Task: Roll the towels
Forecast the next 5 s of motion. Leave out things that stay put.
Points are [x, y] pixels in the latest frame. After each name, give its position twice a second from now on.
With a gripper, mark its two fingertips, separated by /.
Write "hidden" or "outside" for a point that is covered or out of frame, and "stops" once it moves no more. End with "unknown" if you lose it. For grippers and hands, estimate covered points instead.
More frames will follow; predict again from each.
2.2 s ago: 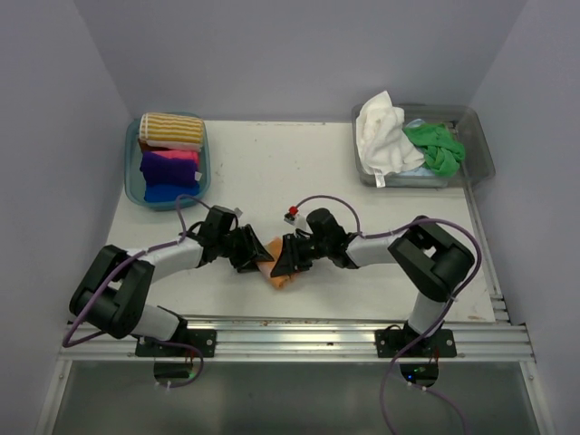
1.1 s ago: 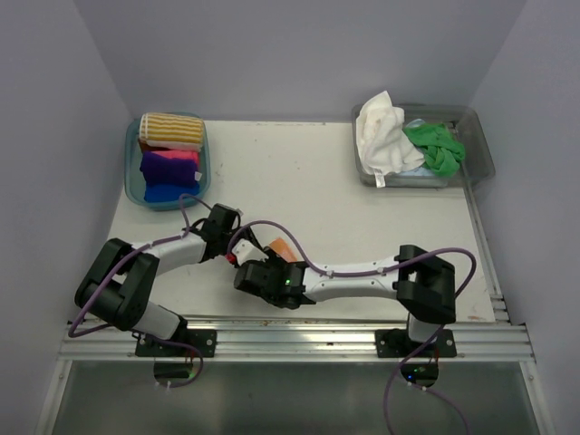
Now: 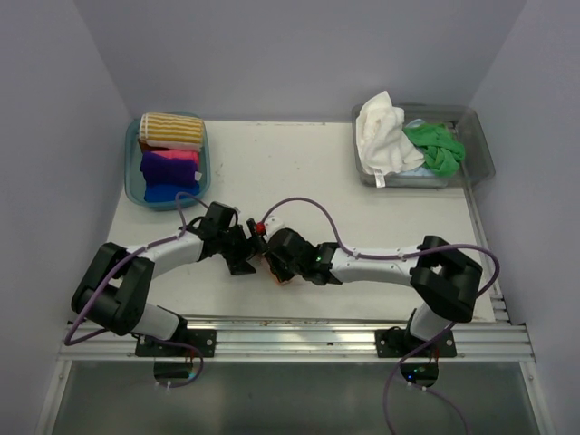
robot's left gripper: [255, 269]/[274, 254] [258, 268]/[270, 258] [261, 267]/[268, 262] [261, 267]/[268, 262] [261, 267]/[268, 262] [260, 267]/[267, 262] [256, 269]/[272, 257] [255, 266]/[274, 251] [260, 265]/[277, 252] [265, 265]/[278, 255] [271, 260]/[276, 257]
robot's right gripper: [273, 270]/[277, 266] [264, 272]/[268, 270] [266, 273]/[281, 266] [252, 279]/[266, 264] [254, 282]/[265, 266] [256, 281]/[266, 266] [264, 273]/[267, 270] [267, 268]/[270, 266] [267, 269]/[269, 268] [266, 270]/[269, 269] [268, 272]/[286, 264]

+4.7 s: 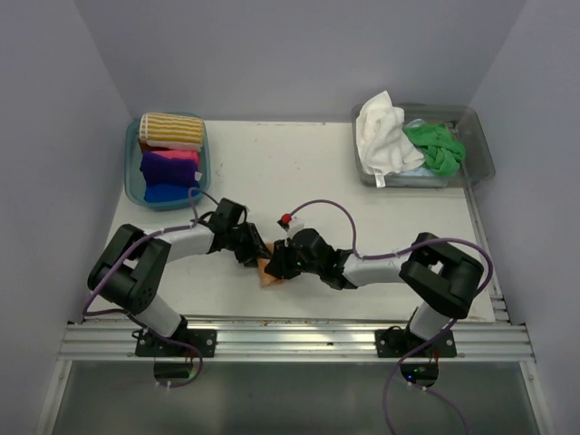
orange towel: [271, 265] [271, 255] [238, 210] [180, 162] [183, 144] [183, 141] [181, 150] [181, 148] stops
robot's left gripper: [269, 263]/[274, 260] [271, 255]/[275, 251] [244, 211]/[249, 207] [160, 148]/[162, 142] [165, 135]/[166, 128] [177, 148]/[177, 142] [171, 150]/[171, 144] [170, 153]/[170, 140] [167, 156]/[167, 134] [165, 153]/[164, 127] [162, 144]/[166, 117]
robot's right gripper: [266, 271]/[270, 269] [289, 258]/[310, 251] [317, 253]/[340, 249] [315, 259]/[338, 255] [310, 262]/[332, 258] [308, 261]/[330, 258] [308, 262]/[330, 258] [308, 260]/[330, 257] [307, 257]/[329, 253] [307, 257]/[329, 253] [317, 249]/[343, 246]

